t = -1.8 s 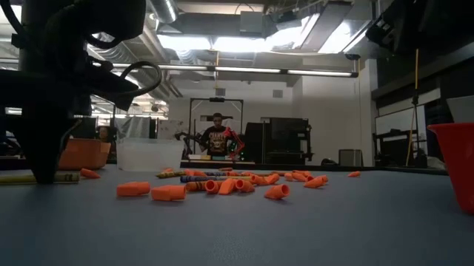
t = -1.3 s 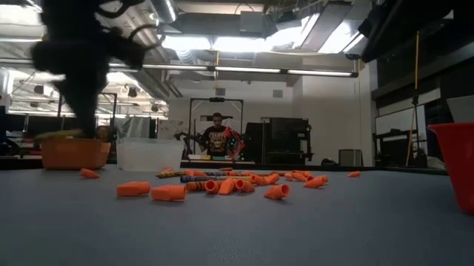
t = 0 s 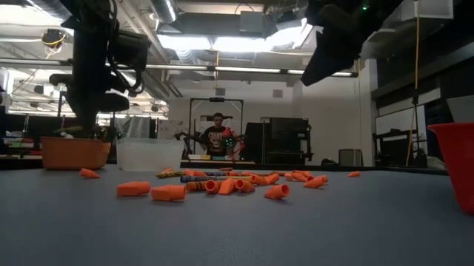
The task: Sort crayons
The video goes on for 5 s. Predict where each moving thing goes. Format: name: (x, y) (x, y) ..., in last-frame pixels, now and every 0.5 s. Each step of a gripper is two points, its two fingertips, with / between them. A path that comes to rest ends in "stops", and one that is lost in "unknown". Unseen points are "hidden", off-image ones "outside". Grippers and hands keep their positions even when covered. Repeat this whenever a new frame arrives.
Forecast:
robot's left gripper: (85, 127)/(86, 128) (89, 130)/(94, 133) (92, 130)/(98, 133) (92, 130)/(98, 133) (93, 130)/(99, 133) (103, 130)/(109, 132) (125, 107)/(130, 108) (132, 103)/(137, 103) (135, 101)/(141, 100) (139, 98)/(145, 97) (156, 88)/(161, 85)
robot's right gripper: (305, 79)/(308, 82) (281, 104)/(287, 106) (278, 151)/(284, 150) (280, 171)/(286, 169) (280, 173)/(285, 172) (282, 172)/(283, 172) (262, 159)/(262, 159) (264, 164)/(266, 164) (273, 170)/(278, 170) (279, 177)/(283, 177) (276, 176)/(276, 176)

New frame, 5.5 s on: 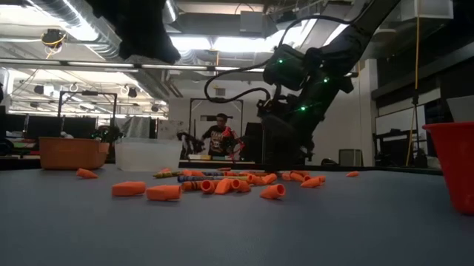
red-orange crayon: (272, 168) (224, 120) (209, 82) (202, 47) (203, 47) (203, 47) (203, 47) (203, 47) (203, 47) (203, 47) (198, 53)
robot's left gripper: (177, 64)/(180, 60) (174, 55)/(176, 49) (178, 51)/(179, 45) (190, 33)/(193, 26) (198, 30)/(200, 22) (198, 31)/(201, 24) (194, 38)/(196, 30) (196, 35)/(199, 28) (199, 29)/(202, 22) (200, 27)/(201, 25) (200, 26)/(200, 26)
robot's right gripper: (269, 173)/(270, 173) (223, 128)/(223, 129) (203, 60)/(203, 61) (203, 43)/(203, 44) (203, 41)/(203, 42) (203, 42)/(203, 43) (203, 41)/(203, 42) (203, 42)/(203, 42) stops

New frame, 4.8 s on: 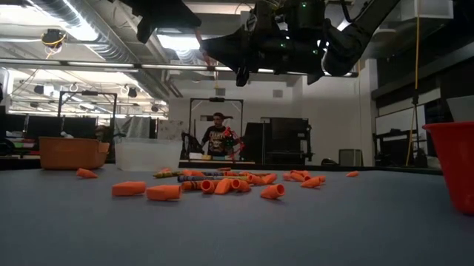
red-orange crayon: (203, 47) (191, 61) (156, 100) hidden hidden hidden hidden hidden hidden hidden hidden
robot's left gripper: (200, 26)/(200, 26) (193, 44)/(193, 44) (161, 86)/(161, 86) (149, 94)/(151, 94) (151, 96)/(157, 95) (203, 114)/(208, 112) (233, 134)/(239, 132) (227, 161)/(233, 161) (223, 170)/(228, 170) (222, 175)/(228, 176) (224, 177)/(224, 177)
robot's right gripper: (203, 42)/(203, 43) (204, 71)/(206, 79) (219, 115)/(225, 119) (223, 117)/(230, 120) (223, 116)/(230, 119) (259, 77)/(263, 81) (290, 56)/(292, 62) (298, 65)/(299, 71) (297, 65)/(299, 71) (297, 65)/(299, 71) (319, 49)/(320, 56)

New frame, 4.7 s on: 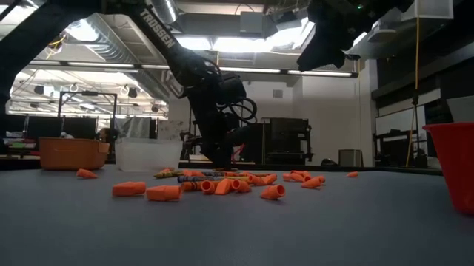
salmon-red crayon: (224, 169) (227, 167) (241, 156) (307, 100) (324, 50) (325, 48) (332, 54) (343, 66) (353, 78) (429, 70) hidden
robot's left gripper: (224, 176)/(227, 176) (224, 175)/(225, 175) (250, 157)/(250, 157) (309, 101)/(309, 100) (327, 48)/(328, 48) (330, 44)/(330, 43) (332, 41)/(332, 41) (333, 46)/(334, 44) (323, 96)/(329, 86) (318, 113)/(323, 105) (319, 113)/(324, 105)
robot's right gripper: (300, 61)/(301, 68) (331, 50)/(331, 57) (341, 86)/(342, 93) (328, 85)/(330, 93) (321, 64)/(322, 74) (319, 50)/(318, 61) (318, 48)/(317, 56) (321, 56)/(320, 59) (351, 78)/(350, 82) (468, 60)/(466, 67) outside

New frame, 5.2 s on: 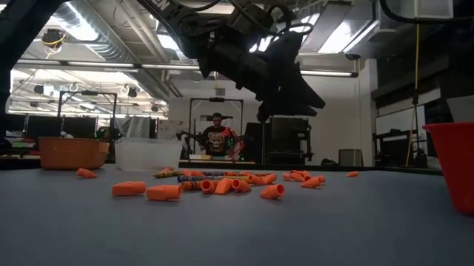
orange crayon: (250, 174) (250, 174) (250, 174) (250, 174) (250, 174) (250, 174) (252, 174) (253, 174) (260, 173) (283, 153) (302, 133)
robot's left gripper: (319, 113)/(324, 105) (321, 112)/(326, 103) (321, 101)/(324, 90) (282, 140)/(285, 138) (274, 161)/(277, 160) (267, 175)/(270, 177) (266, 181)/(268, 182) (267, 181)/(267, 182) (276, 177)/(276, 177) (298, 158)/(298, 158) (325, 126)/(326, 126)
robot's right gripper: outside outside outside outside outside outside outside/(461, 43) (437, 25)/(422, 51) (420, 31)/(409, 54) (422, 37)/(411, 60) (423, 39)/(411, 61)

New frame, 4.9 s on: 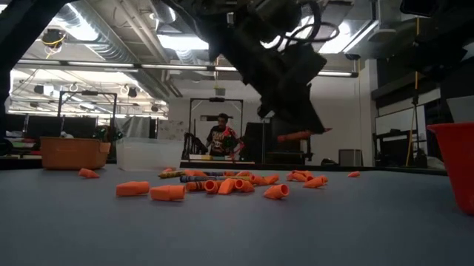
orange crayon: (304, 134) (291, 127) (284, 122) (284, 122) (284, 122) (283, 123) (283, 123) (285, 122) (301, 114) (352, 73) (381, 32)
robot's left gripper: (320, 132)/(321, 132) (319, 120)/(320, 120) (305, 124)/(305, 124) (305, 125)/(305, 124) (305, 125)/(305, 124) (305, 125)/(305, 124) (304, 125)/(304, 125) (304, 125)/(304, 125) (318, 118)/(318, 117) (374, 69)/(375, 69) (404, 14)/(405, 13)
robot's right gripper: (423, 39)/(411, 61) (423, 39)/(411, 61) (423, 57)/(410, 76) (423, 80)/(411, 96) (422, 80)/(410, 95) (423, 80)/(411, 95) (423, 80)/(411, 95) (422, 80)/(410, 96) (422, 80)/(410, 95) (426, 76)/(410, 90) (405, 56)/(388, 68)

